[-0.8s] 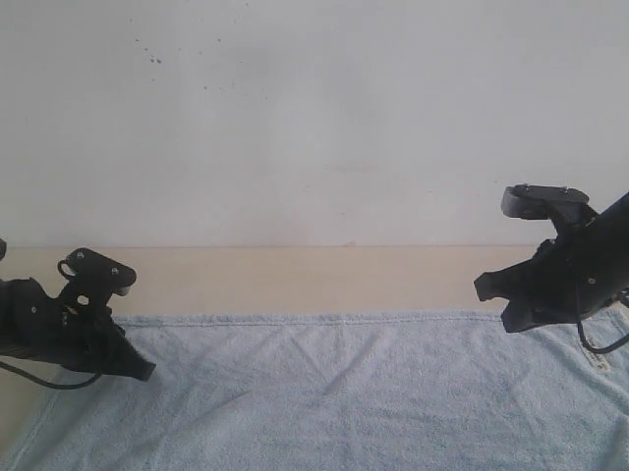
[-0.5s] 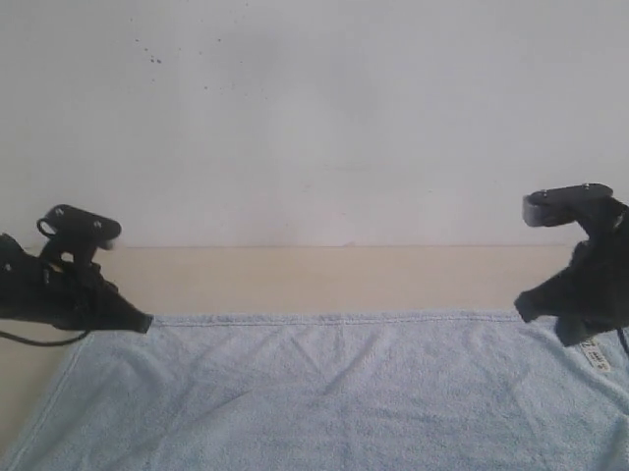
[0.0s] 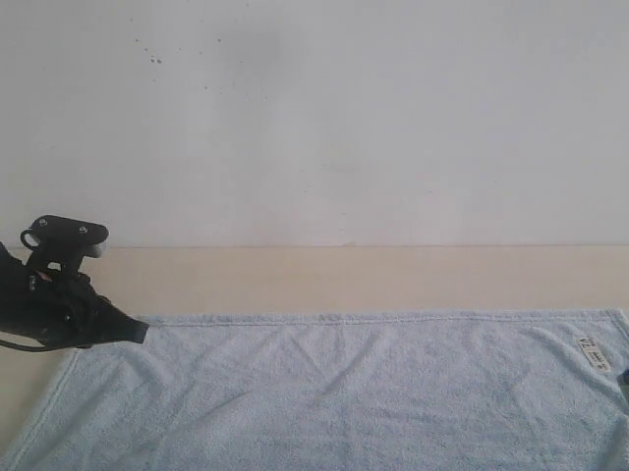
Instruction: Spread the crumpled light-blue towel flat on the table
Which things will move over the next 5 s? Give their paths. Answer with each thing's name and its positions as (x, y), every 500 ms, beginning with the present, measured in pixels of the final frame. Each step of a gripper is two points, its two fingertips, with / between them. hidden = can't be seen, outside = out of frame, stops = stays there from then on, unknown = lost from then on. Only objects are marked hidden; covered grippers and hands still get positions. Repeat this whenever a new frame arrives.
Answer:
robot's left gripper: (111, 329)/(114, 330) (126, 330)/(129, 330) (131, 323)/(134, 324) (124, 278)/(127, 279) outside outside stops
robot's right gripper: outside outside outside outside (599, 253)/(601, 253) outside outside outside outside outside outside

